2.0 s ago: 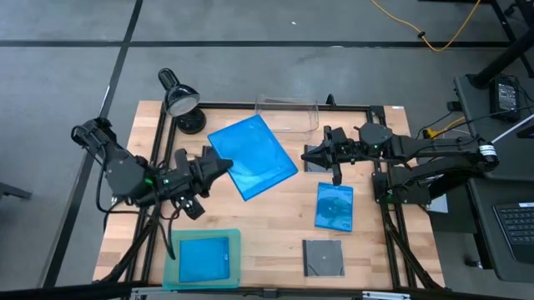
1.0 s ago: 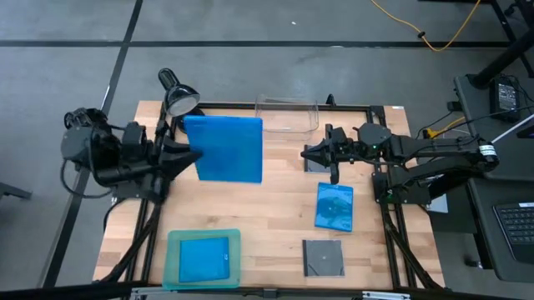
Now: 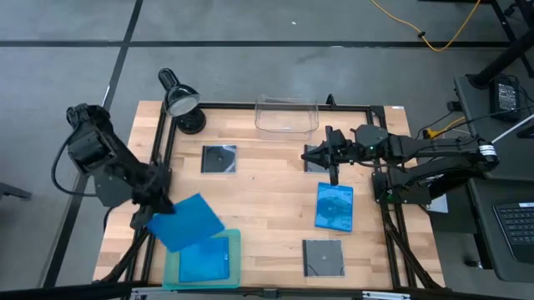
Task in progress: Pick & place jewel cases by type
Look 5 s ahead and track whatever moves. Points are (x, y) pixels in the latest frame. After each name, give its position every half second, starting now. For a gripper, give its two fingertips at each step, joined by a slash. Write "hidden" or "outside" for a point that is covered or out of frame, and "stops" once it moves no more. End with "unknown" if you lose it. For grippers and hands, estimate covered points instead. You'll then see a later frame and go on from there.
blue disc case: (185, 223) (179, 248) (188, 257) (197, 261) (201, 261) stops
robot's left gripper: (174, 210)/(174, 212) (171, 236)/(171, 237) (190, 241)/(190, 243) (198, 251)/(198, 253) (202, 248)/(202, 252) (201, 246)/(200, 254) (194, 231)/(194, 239) (213, 209)/(213, 218) (234, 181)/(236, 190) (239, 175)/(241, 184) (241, 174)/(244, 183)
robot's right gripper: (302, 158)/(302, 157) (302, 158)/(302, 157) (302, 158)/(302, 157) (302, 159)/(302, 159) (302, 159)/(302, 159) (302, 159)/(302, 159) (303, 162)/(303, 161) (312, 185)/(312, 185) (349, 192)/(350, 192) (354, 204)/(355, 203) (358, 210)/(358, 210)

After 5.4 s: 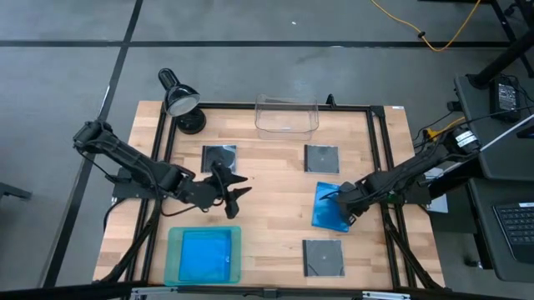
blue disc case: (332, 207) (323, 204) (311, 200) (305, 198) (300, 197) (299, 196) (296, 195) (294, 192) (292, 188) (291, 187) (286, 184)
robot's left gripper: (248, 180)/(251, 188) (253, 186)/(257, 192) (254, 192)/(260, 197) (273, 191)/(280, 195) (279, 191)/(287, 195) (279, 192)/(287, 195) (275, 194)/(284, 199) (277, 190)/(286, 195) (284, 186)/(292, 191) (279, 186)/(286, 190) (283, 185)/(283, 185)
robot's right gripper: (352, 212)/(352, 212) (341, 208)/(341, 208) (329, 204)/(329, 204) (322, 200)/(322, 200) (319, 198)/(319, 198) (318, 197)/(318, 197) (313, 193)/(313, 193) (310, 194)/(310, 194) stops

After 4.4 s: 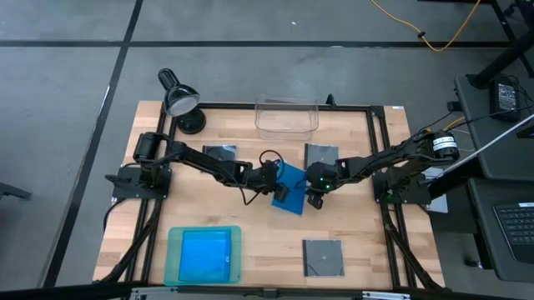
blue disc case: (291, 187) (290, 186) (270, 171) (256, 154) (250, 157) (237, 170) (211, 184) (201, 178) (190, 157) (189, 148) (187, 142)
robot's left gripper: (280, 186)/(288, 191) (284, 185)/(285, 185) (260, 169)/(260, 169) (247, 153)/(248, 154) (238, 160)/(238, 161) (223, 166)/(223, 167) (196, 181)/(196, 182) (185, 181)/(186, 182) (182, 159)/(183, 161) (178, 151)/(178, 152) (179, 151)/(179, 153)
robot's right gripper: (306, 193)/(306, 193) (306, 193)/(306, 193) (307, 193)/(307, 193) (304, 192)/(304, 192) (297, 190)/(297, 190) (289, 187)/(289, 187) (289, 187)/(289, 187) (289, 184)/(289, 184) (289, 180)/(289, 180) stops

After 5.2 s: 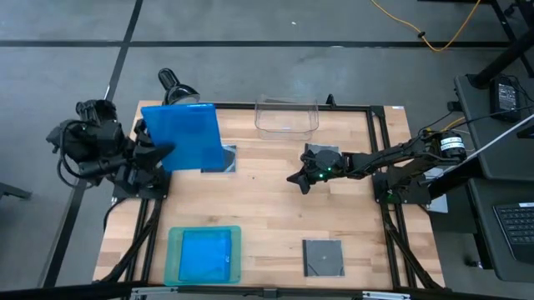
blue disc case: (184, 137) (175, 121) (187, 141) (191, 162) (179, 192) (183, 232) (194, 247) (199, 249) (205, 252) (207, 255) (206, 258)
robot's left gripper: (174, 144)/(174, 146) (169, 130)/(168, 132) (176, 148)/(176, 150) (179, 166)/(178, 167) (170, 190)/(170, 191) (176, 226)/(175, 227) (190, 238)/(189, 239) (194, 245)/(194, 246) (200, 247)/(200, 248) stops

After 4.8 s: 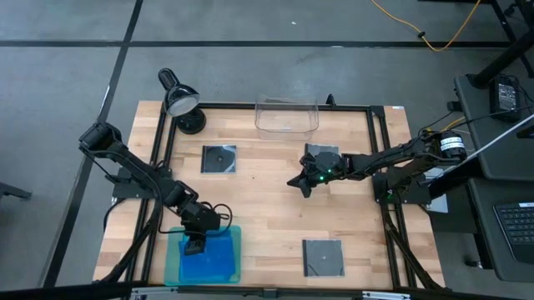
black CD jewel case: (323, 258) (323, 258) (323, 258) (323, 258) (323, 258) (323, 258) (319, 253) (307, 232) (295, 202) (293, 195) (293, 195)
robot's left gripper: (203, 248)/(202, 251) (194, 247)/(194, 252) (191, 237)/(191, 243) (217, 219)/(215, 226) (233, 200)/(233, 208) (235, 190)/(236, 198) (234, 190)/(236, 197) (239, 191)/(241, 199) (245, 197)/(248, 203) (249, 186)/(253, 191) (262, 189)/(266, 192)
robot's right gripper: (288, 183)/(288, 183) (288, 184)/(288, 184) (288, 184)/(288, 184) (288, 184)/(288, 184) (301, 231)/(301, 231) (328, 258)/(328, 257) (323, 257)/(323, 257) (305, 230)/(305, 230) (294, 197)/(294, 197) (282, 197)/(282, 197) (321, 191)/(321, 191)

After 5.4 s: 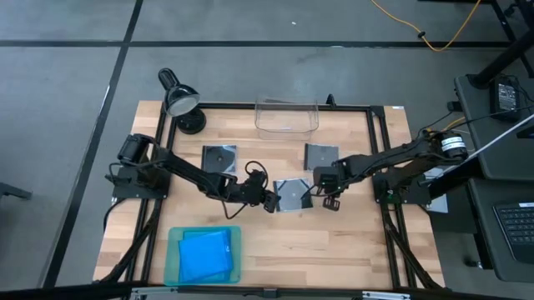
robot's left gripper: (275, 195)/(280, 198) (267, 192)/(276, 195) (270, 193)/(279, 195) (276, 197)/(284, 198) (277, 194)/(285, 195) (279, 189)/(287, 191) (284, 183)/(291, 185) (288, 178)/(295, 181) (291, 175)/(297, 179) (293, 178)/(298, 182) (265, 184)/(271, 189)
robot's right gripper: (327, 193)/(327, 193) (320, 190)/(320, 190) (319, 191)/(319, 191) (314, 191)/(314, 191) (313, 190)/(313, 190) (313, 190)/(313, 190) (313, 190)/(313, 190) (311, 190)/(311, 189) (309, 192)/(309, 192) stops

